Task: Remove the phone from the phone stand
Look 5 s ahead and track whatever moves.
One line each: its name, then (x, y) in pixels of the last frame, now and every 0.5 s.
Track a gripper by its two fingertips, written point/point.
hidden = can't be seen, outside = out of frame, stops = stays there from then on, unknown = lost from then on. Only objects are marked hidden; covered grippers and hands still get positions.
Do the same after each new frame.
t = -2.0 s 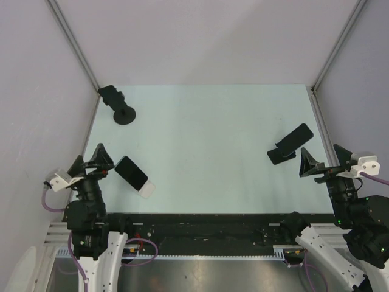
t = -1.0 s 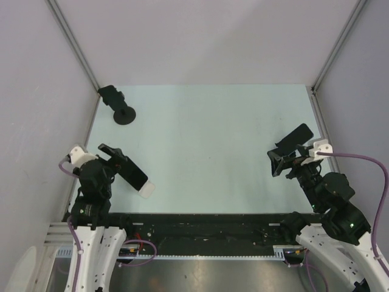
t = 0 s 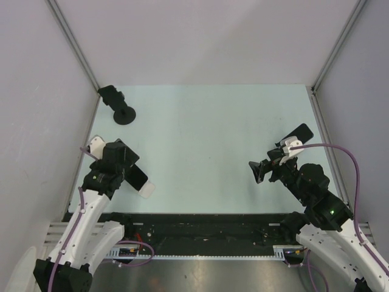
teal-backed phone: (131, 173) (131, 173) (131, 173) (131, 173) (130, 172) (130, 168) (134, 164) (136, 160) stops
robot's left gripper: (115, 170)/(131, 154) (114, 172)/(129, 155) (118, 172)/(131, 157) (118, 170)/(130, 158) (116, 169)/(128, 158) (119, 163)/(132, 154) (131, 152)/(131, 152) (119, 157)/(136, 148) (116, 159)/(132, 146) (121, 158)/(136, 147) (123, 160)/(137, 147)
robot's right gripper: (249, 162)/(270, 152) (248, 162)/(268, 152) (247, 163)/(267, 152) (247, 163)/(267, 152) (246, 164)/(265, 152) (243, 166)/(261, 152) (231, 165)/(246, 151) (226, 168)/(240, 155) (226, 170)/(242, 162) (225, 171)/(242, 165) (225, 173)/(242, 167)

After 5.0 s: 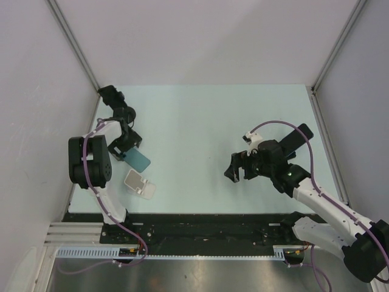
teal-backed phone: (136, 159) (137, 159) (166, 159) (185, 166) (192, 169) (200, 169) (213, 167) hidden (218, 161) (215, 157) (212, 150)
robot's left gripper: (123, 160)/(137, 147) (127, 158)/(138, 149) (158, 154)/(170, 148) (178, 159)/(191, 154) (185, 161)/(199, 157) (190, 158)/(198, 156) (180, 143)/(199, 135) (195, 149)/(213, 141) (208, 154)/(216, 150) (211, 153)/(211, 153) (200, 143)/(200, 143)
robot's right gripper: (225, 173)/(241, 167) (232, 164)/(250, 159) (222, 163)/(238, 161) (205, 172)/(219, 172) (194, 172)/(206, 172) (196, 173)/(197, 173) (216, 172)/(216, 172) (221, 166)/(221, 165) (218, 165)/(219, 165) (209, 171)/(224, 161) (209, 168)/(229, 157)

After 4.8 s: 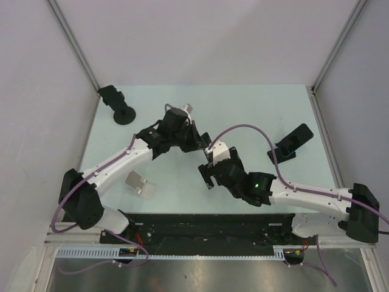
teal-backed phone: (212, 153) (211, 144) (211, 142) (212, 142) (216, 141) (236, 137) (252, 132) (245, 120) stops
robot's left gripper: (206, 147)/(206, 147) (202, 139)/(202, 139) (207, 140)/(207, 140) (207, 140)/(207, 140) (203, 138)/(211, 140) (163, 127)/(180, 131) (130, 147)/(150, 146) (124, 160)/(144, 155) (123, 170)/(143, 163) (121, 177)/(141, 167) (122, 185)/(138, 171)
robot's right gripper: (207, 172)/(226, 161) (208, 167)/(226, 154) (209, 161)/(228, 147) (207, 156)/(223, 143) (209, 156)/(223, 145) (233, 143)/(248, 140) (246, 137)/(261, 137) (238, 125)/(252, 124) (237, 123)/(252, 123) (235, 123)/(254, 122) (231, 122)/(252, 119)

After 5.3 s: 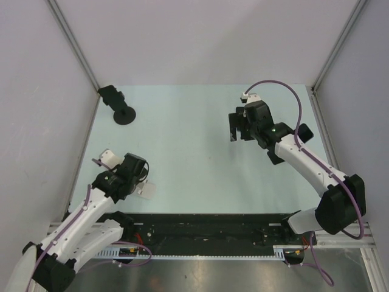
white phone stand: (140, 184) (140, 184) (142, 177) (155, 146) (177, 116) (182, 117) stops
robot's left gripper: (123, 186)/(139, 170) (126, 184)/(139, 170) (129, 179)/(139, 168) (147, 133)/(160, 129) (175, 104)/(186, 105) (179, 109)/(190, 111) (180, 111)/(190, 112) (173, 109)/(190, 112) (179, 122)/(199, 129) (163, 141)/(182, 150) (162, 141)/(182, 151)
robot's right gripper: (232, 133)/(253, 130) (232, 135)/(253, 131) (228, 137)/(248, 133) (231, 137)/(251, 131) (241, 140)/(262, 134) (243, 143)/(265, 137) (246, 142)/(268, 137) (265, 138)/(289, 139) (295, 136)/(317, 147) (298, 132)/(316, 148) (298, 130)/(313, 146)

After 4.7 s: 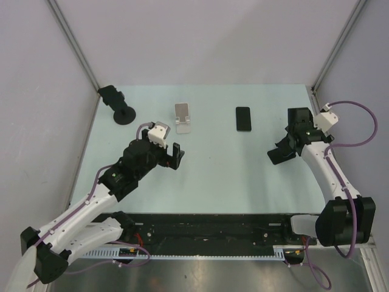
black phone: (295, 139) (295, 139) (295, 139) (295, 139) (293, 136) (285, 123) (270, 113) (264, 113) (263, 117) (261, 119) (260, 119)
robot's left gripper: (163, 142)/(183, 151) (163, 143)/(183, 153) (165, 145)/(185, 156) (166, 145)/(186, 157) (166, 146)/(186, 157) (167, 146)/(187, 158) (153, 141)/(174, 148) (145, 142)/(166, 147) stops
robot's right gripper: (299, 130)/(315, 147) (298, 128)/(313, 144) (295, 127)/(309, 142) (294, 132)/(305, 144) (293, 130)/(305, 141) (285, 113)/(301, 121) (259, 97)/(277, 95) (257, 111)/(272, 108) (255, 116)/(269, 115) (252, 115)/(268, 115) (256, 113)/(270, 115)

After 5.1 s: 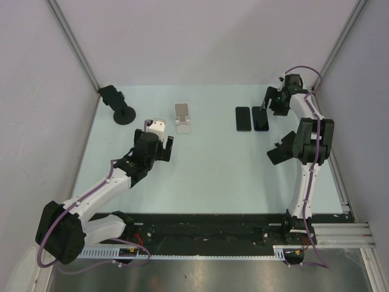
black folding phone stand: (284, 148) (284, 148) (284, 148) (284, 148) (284, 148) (284, 148) (284, 148) (283, 147) (253, 149) (223, 153) (210, 159)
robot's left gripper: (145, 143)/(166, 148) (146, 143)/(167, 147) (147, 142)/(167, 147) (147, 142)/(168, 146) (147, 139)/(168, 144) (152, 139)/(173, 144) (155, 140)/(176, 145) (157, 140)/(177, 146) (163, 143)/(182, 150) (183, 148)/(201, 157) (191, 152)/(209, 161)
robot's right gripper: (261, 110)/(274, 114) (264, 111)/(270, 114) (262, 115)/(267, 118) (259, 115)/(265, 118) (270, 99)/(287, 105) (301, 120)/(316, 132) (292, 141)/(300, 152) (291, 140)/(295, 144) (272, 138)/(272, 138) (226, 145)/(226, 145) (213, 151)/(213, 151)

